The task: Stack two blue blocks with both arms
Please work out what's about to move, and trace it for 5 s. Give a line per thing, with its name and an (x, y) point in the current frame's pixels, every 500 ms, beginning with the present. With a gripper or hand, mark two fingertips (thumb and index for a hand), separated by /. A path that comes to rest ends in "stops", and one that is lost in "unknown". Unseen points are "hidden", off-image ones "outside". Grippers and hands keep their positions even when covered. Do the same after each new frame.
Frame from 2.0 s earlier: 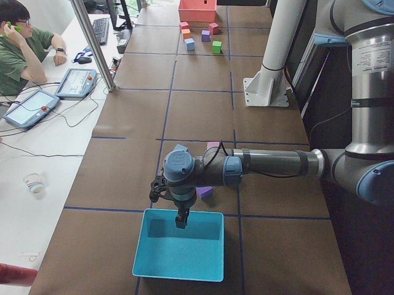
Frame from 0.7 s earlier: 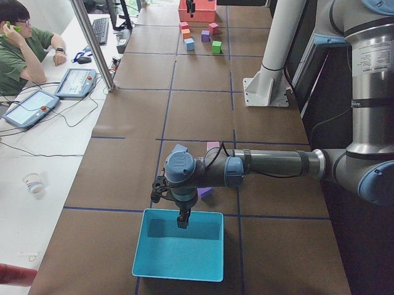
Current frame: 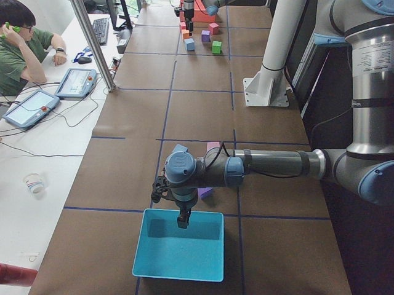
blue block: (190, 44) (190, 44) (190, 44) (187, 51) (183, 61) (180, 70) (183, 84) (184, 87) stops
hand on the left: (5, 29)/(7, 24) (6, 29)/(11, 24) (6, 29)/(14, 23) (6, 29)/(14, 23) (7, 28)/(15, 23) (7, 28)/(15, 23) (8, 28)/(16, 23) stops
robot's left gripper: (186, 223)/(192, 201) (186, 223)/(192, 201) (186, 223)/(192, 201) (186, 223)/(192, 201) (186, 223)/(192, 201) (186, 223)/(192, 200) (186, 223)/(192, 200) (186, 223)/(192, 200) (184, 222)/(190, 199) (179, 217)/(186, 195) (165, 208)/(174, 187)
robot's right gripper: (189, 34)/(186, 29) (191, 41)/(188, 36) (192, 46)/(189, 40) (191, 48)/(189, 44) (185, 51)/(184, 48) (182, 70)/(183, 66) (184, 87)/(185, 82) (184, 90)/(186, 81) (177, 81)/(180, 74) (174, 56)/(175, 48) (181, 22)/(178, 16)

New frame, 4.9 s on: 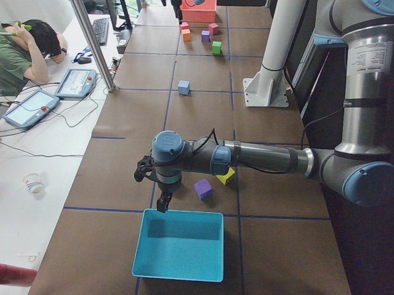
blue block: hidden hidden hidden (180, 153) (180, 153) (180, 153) (180, 153) (179, 145) (177, 133) (175, 107) (179, 97)
robot's left gripper: (168, 210)/(177, 188) (160, 197)/(169, 177) (162, 176)/(171, 158) (166, 157)/(175, 142) (172, 155)/(181, 142) (175, 158)/(184, 145) (177, 158)/(185, 145) (178, 156)/(183, 148) (174, 138)/(179, 130) (175, 105)/(178, 98) (180, 84)/(182, 78)
robot's right gripper: (178, 28)/(175, 22) (195, 6)/(190, 1) outside stops

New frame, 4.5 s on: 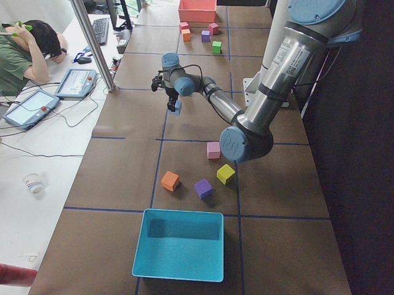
blue block: (175, 108) (179, 97) (182, 87) (185, 79) stops
robot's left gripper: (175, 107)/(177, 99) (179, 85)/(181, 78) (184, 82)/(186, 76) (184, 83)/(186, 77) (183, 84)/(186, 77) (180, 82)/(183, 73) (172, 89)/(177, 79) (158, 130)/(167, 117) (162, 194)/(173, 175) (182, 231)/(190, 208) (185, 238)/(190, 213)

